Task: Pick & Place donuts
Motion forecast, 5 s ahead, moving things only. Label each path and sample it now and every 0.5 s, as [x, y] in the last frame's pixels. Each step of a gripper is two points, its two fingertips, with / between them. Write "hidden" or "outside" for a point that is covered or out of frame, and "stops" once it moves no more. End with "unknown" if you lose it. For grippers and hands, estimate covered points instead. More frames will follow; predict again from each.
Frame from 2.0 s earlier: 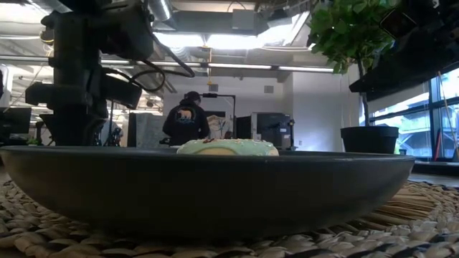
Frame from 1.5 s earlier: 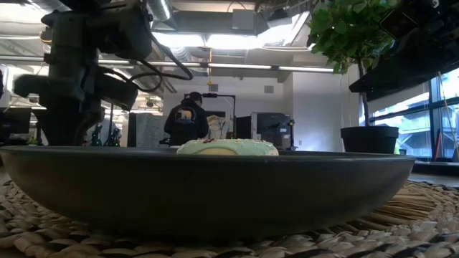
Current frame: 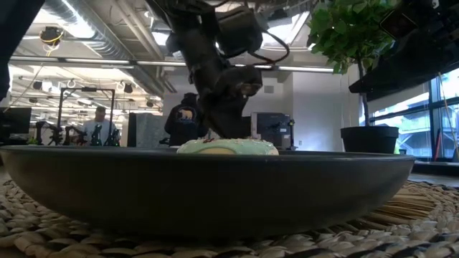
robot's left gripper: [240, 152]/[241, 151] [240, 152]/[242, 151] [237, 153]/[243, 150] [237, 153]/[243, 150] [237, 153]/[243, 150] [231, 145]/[236, 140] [174, 98]/[178, 98] [140, 113]/[143, 117] [133, 122]/[135, 127] [137, 126]/[141, 131] [138, 131]/[145, 136]
robot's right gripper: [361, 82]/[349, 90] [361, 83]/[350, 91] [361, 83]/[350, 91] [323, 78]/[317, 84] [269, 109]/[268, 112] [258, 125]/[259, 126] [310, 120]/[305, 127] [343, 94]/[335, 106] stops

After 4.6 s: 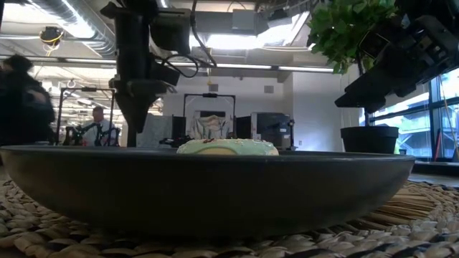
pink-iced donut with sprinkles: hidden hidden hidden hidden hidden [191, 30] [210, 73] [215, 83] [223, 87] [192, 87] [204, 91]
robot's left gripper: [134, 128]/[140, 132] [142, 137]/[148, 142] [137, 156]/[142, 162] [139, 146]/[140, 146] [147, 68]/[146, 67] outside [186, 72]/[181, 70] [194, 73]/[187, 69] [207, 76]/[192, 67] [203, 80]/[171, 62] [197, 79]/[159, 57]

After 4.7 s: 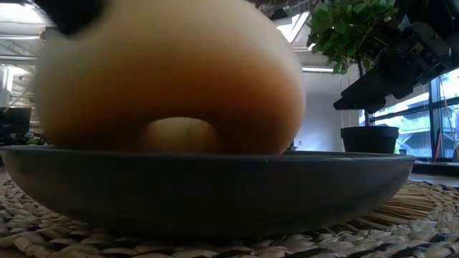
pink-iced donut with sprinkles: [169, 86] [215, 99] [209, 123] [209, 123] [212, 126] [225, 138] stops
dark grey plate: [207, 188] [207, 188] [207, 188] [207, 188] [210, 187] [223, 182] stops
robot's left gripper: [153, 76]/[76, 34] [198, 80]/[160, 58] [214, 86]/[161, 54] [217, 60]/outside [89, 82]/outside [169, 150]/outside outside outside [165, 38]/[155, 19] [161, 50]/[151, 34] [161, 51]/[150, 36]
robot's right gripper: [340, 97]/[333, 107] [340, 97]/[333, 107] [340, 97]/[333, 107] [340, 97]/[333, 107] [340, 97]/[333, 107] [340, 98]/[334, 108] [330, 67]/[323, 81] [312, 53]/[309, 66] [268, 109]/[276, 109] [259, 145]/[265, 143] [267, 160]/[272, 157]

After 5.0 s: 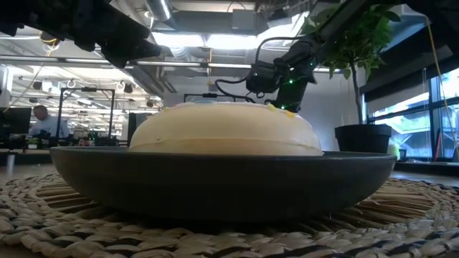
pink-iced donut with sprinkles: [226, 139] [226, 139] [226, 139] [226, 139] [226, 139] [226, 139] [229, 139] [237, 140] [246, 141] [255, 144] [255, 144]
purple-iced donut: hidden hidden hidden hidden [285, 99] [307, 113] [320, 121] [318, 120] [318, 123] [314, 124] [313, 123]
robot's left gripper: [161, 51]/[150, 36] [161, 52]/[150, 36] [161, 52]/[150, 36] [161, 52]/[150, 36] [161, 52]/[150, 36] [161, 52]/[150, 36] [161, 52]/[150, 36] [159, 53]/[147, 36] [156, 54]/[143, 35] [156, 54]/[143, 35] [149, 51]/[131, 25]
robot's right gripper: [267, 160]/[272, 157] [268, 150]/[269, 150] [260, 97]/[261, 98] [267, 25]/[268, 29] [285, 66]/[287, 70] [294, 100]/[296, 104] [300, 121]/[304, 127] [302, 87]/[309, 107] [306, 109]/[311, 127] [301, 103]/[306, 124] [333, 42]/[327, 63]

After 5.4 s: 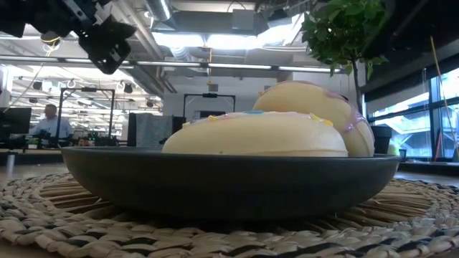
chocolate-iced donut: hidden hidden hidden hidden hidden hidden hidden hidden [145, 47] [150, 102] [149, 123]
robot's left gripper: [134, 29]/outside [29, 91]/outside outside outside outside outside outside [54, 72]/[53, 71] [179, 77]/[178, 76] [172, 145]/[169, 144] [175, 143]/[166, 141]
robot's right gripper: [390, 52]/[365, 61] [387, 25]/[362, 49] [388, 38]/[362, 58] [379, 41]/[357, 60] [377, 43]/[356, 61] stops

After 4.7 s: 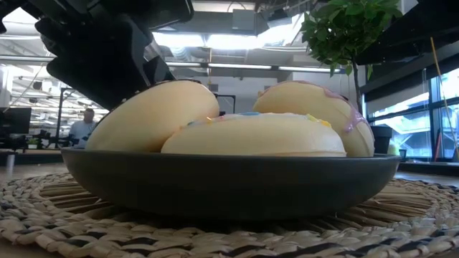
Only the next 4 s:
chocolate-iced donut: [152, 125] [146, 122] [167, 114] [161, 112] [145, 123] [149, 124] [152, 132] [154, 138] [155, 139]
robot's left gripper: [173, 142]/[169, 141] [174, 139]/[163, 135] [186, 127]/[178, 122] [183, 129]/[173, 123] [172, 139]/[159, 135] [175, 138]/[164, 134] [174, 138]/[163, 135] [170, 139]/[157, 134] [171, 141]/[151, 133]
robot's right gripper: [377, 44]/[356, 63] [377, 45]/[356, 63] [374, 35]/[355, 59] outside/[264, 32] outside/[190, 42] [160, 64]/[180, 91] [156, 92]/[177, 112] [167, 108]/[185, 122] [167, 108]/[185, 122]

